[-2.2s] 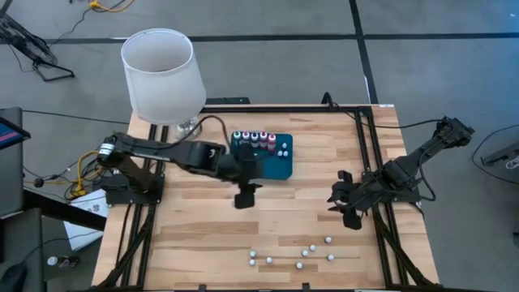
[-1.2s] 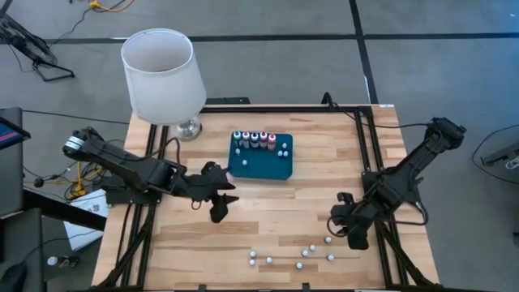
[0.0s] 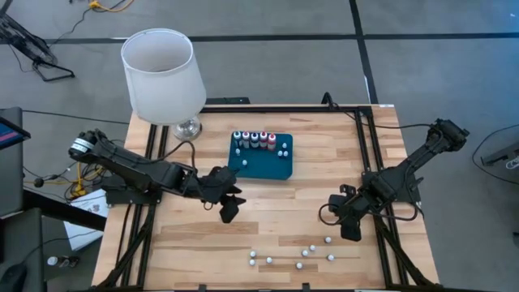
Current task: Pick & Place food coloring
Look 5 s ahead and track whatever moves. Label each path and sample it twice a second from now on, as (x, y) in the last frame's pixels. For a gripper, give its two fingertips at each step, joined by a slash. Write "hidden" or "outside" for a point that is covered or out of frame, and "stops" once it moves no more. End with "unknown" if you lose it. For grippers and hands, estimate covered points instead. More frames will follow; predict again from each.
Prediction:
small white-capped food coloring bottle: (328, 240) (328, 240) (328, 240) (328, 240) (328, 240) hidden hidden hidden hidden (324, 236) (314, 212)
robot's left gripper: (241, 192)/(245, 200) (242, 194)/(245, 203) (243, 195)/(246, 204) (239, 202)/(241, 212) (238, 205)/(240, 215) (236, 205)/(238, 215) (235, 204)/(238, 214) (235, 204)/(238, 214) (235, 204)/(238, 214) (234, 202)/(236, 212) (228, 196)/(230, 206)
robot's right gripper: (336, 223)/(336, 217) (335, 226)/(335, 219) (333, 230)/(332, 223) (331, 242)/(329, 236) (328, 243)/(327, 237) (329, 243)/(328, 236) (330, 245)/(329, 238) (329, 244)/(328, 238) (329, 244)/(328, 241) (326, 239)/(326, 236) (316, 214)/(316, 211)

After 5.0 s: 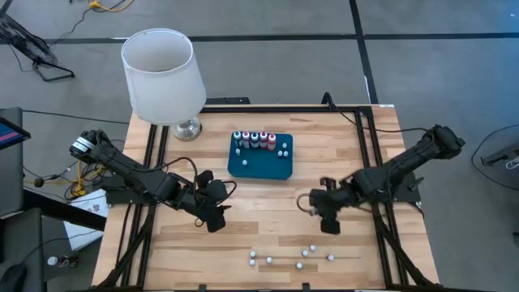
small white-capped food coloring bottle: (314, 212) (300, 172) hidden hidden hidden hidden hidden hidden hidden hidden (281, 161)
robot's right gripper: (316, 214)/(316, 211) (300, 172)/(301, 169) (285, 156)/(285, 153) (283, 160)/(283, 158) (281, 157)/(281, 155) (282, 159)/(282, 157) (282, 161)/(282, 158) (282, 162)/(282, 160) (282, 165)/(282, 161) (282, 161)/(282, 156) (281, 158)/(280, 153)

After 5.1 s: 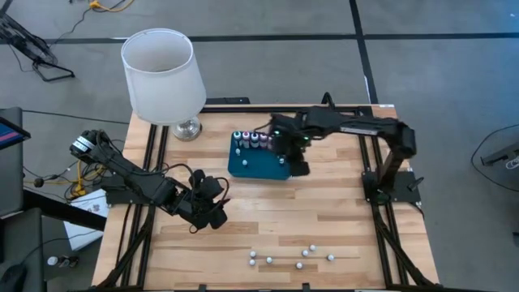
robot's left gripper: (224, 190)/(229, 199) (236, 193)/(239, 204) (243, 199)/(244, 210) (248, 199)/(250, 209) (248, 197)/(250, 208) (245, 201)/(247, 211) stops
robot's right gripper: (286, 162)/(285, 157) (307, 182)/(305, 176) (315, 217)/(314, 212) (336, 242)/(335, 237) (335, 254)/(334, 249) (332, 262)/(331, 256) stops

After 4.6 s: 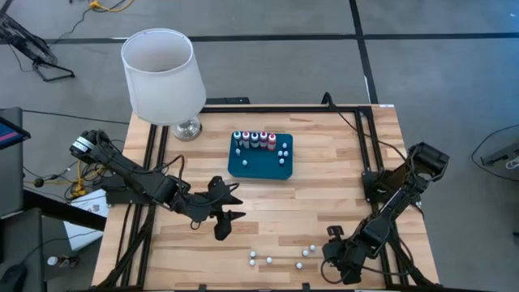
small white-capped food coloring bottle: hidden hidden hidden hidden (322, 238) (317, 232) (310, 224) (303, 216) (292, 208) (285, 202) (278, 182)
robot's left gripper: (243, 203)/(245, 214) (243, 203)/(245, 214) (243, 202)/(245, 213) (242, 202)/(244, 212) (242, 200)/(244, 210) (242, 198)/(245, 208) (242, 198)/(245, 208) (242, 198)/(245, 208) (241, 197)/(244, 207) (241, 195)/(245, 205) (242, 190)/(246, 200)
robot's right gripper: (331, 266)/(329, 256) (331, 265)/(329, 258) (330, 264)/(329, 260) (330, 261)/(329, 257) (325, 244)/(325, 241) (315, 230)/(314, 227) (312, 226)/(311, 223) (303, 219)/(303, 216) (291, 210)/(291, 206) (286, 205)/(285, 202) (273, 188)/(273, 185)

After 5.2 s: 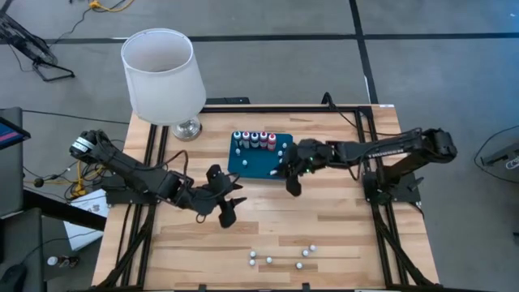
small white-capped food coloring bottle: (275, 172) (275, 152) (268, 151) hidden hidden hidden hidden hidden hidden hidden hidden
robot's right gripper: (272, 176)/(272, 173) (272, 154)/(273, 151) (266, 154)/(267, 151) (272, 158)/(272, 156) (274, 160)/(274, 157) (275, 157)/(275, 154) (275, 158)/(275, 155) (276, 162)/(276, 159) (279, 160)/(280, 158) stops

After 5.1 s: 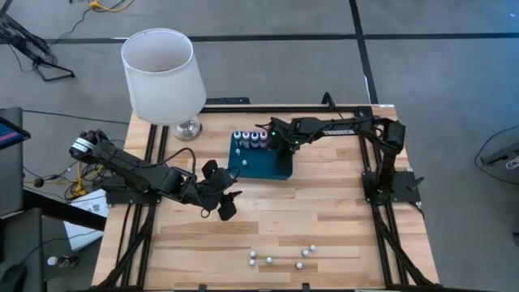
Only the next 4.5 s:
robot's left gripper: (237, 182)/(241, 191) (237, 183)/(241, 193) (243, 210)/(242, 221) (244, 231)/(243, 241) (251, 246)/(248, 256) (255, 245)/(252, 255) stops
robot's right gripper: (278, 159)/(279, 154) (278, 150)/(279, 145) (294, 167)/(294, 161) (312, 205)/(310, 198) (319, 221)/(317, 214) (319, 221)/(318, 214) (319, 221)/(317, 213) (318, 219)/(317, 212) stops

